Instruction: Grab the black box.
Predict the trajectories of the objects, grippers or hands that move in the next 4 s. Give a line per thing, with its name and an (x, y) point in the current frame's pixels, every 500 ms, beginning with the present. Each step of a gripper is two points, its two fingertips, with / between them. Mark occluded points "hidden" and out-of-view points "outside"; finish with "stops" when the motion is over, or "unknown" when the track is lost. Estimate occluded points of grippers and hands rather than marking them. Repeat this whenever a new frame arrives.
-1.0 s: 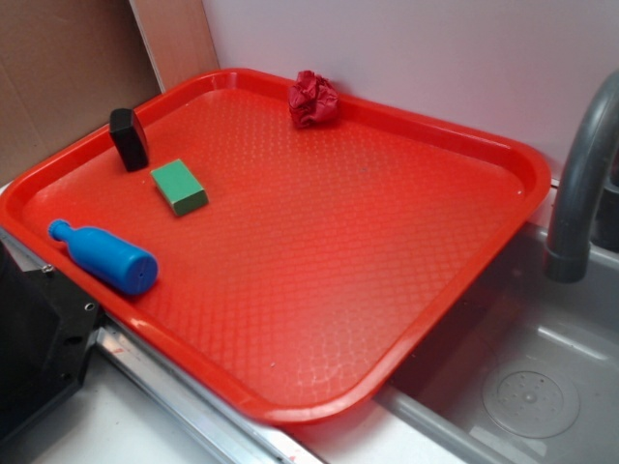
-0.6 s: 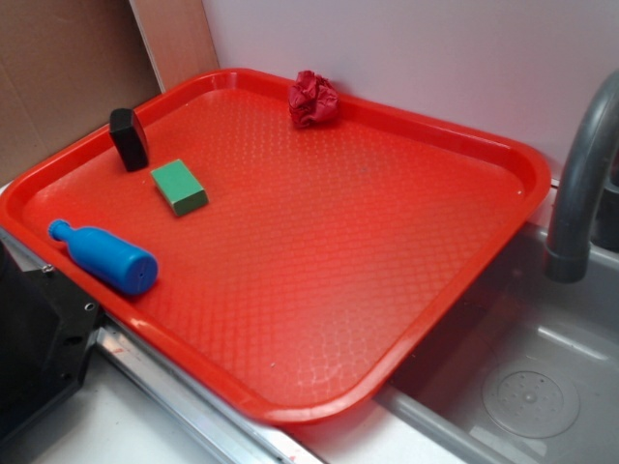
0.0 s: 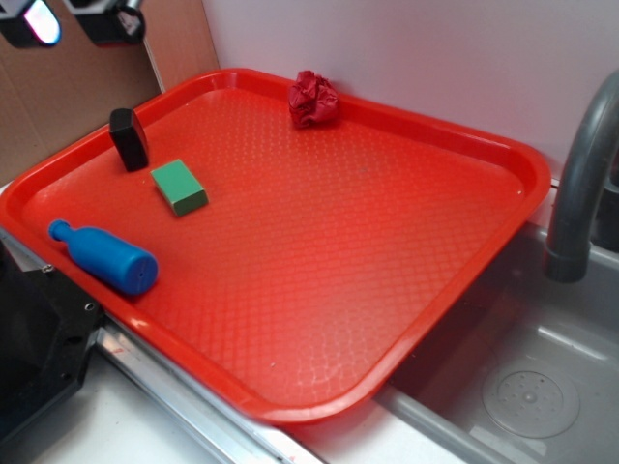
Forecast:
black box: (129, 140) (129, 140) (129, 140) (129, 140) (129, 140) (131, 140) (141, 136) (151, 136) (150, 136)
robot's right gripper: (52, 39)/(120, 39) (77, 71)/(140, 62) (82, 83)/(146, 72) (87, 124)/(152, 110) (91, 141)/(156, 131) (112, 150)/(173, 139) (140, 148)/(198, 138) (151, 145)/(190, 138) (149, 147)/(189, 142)

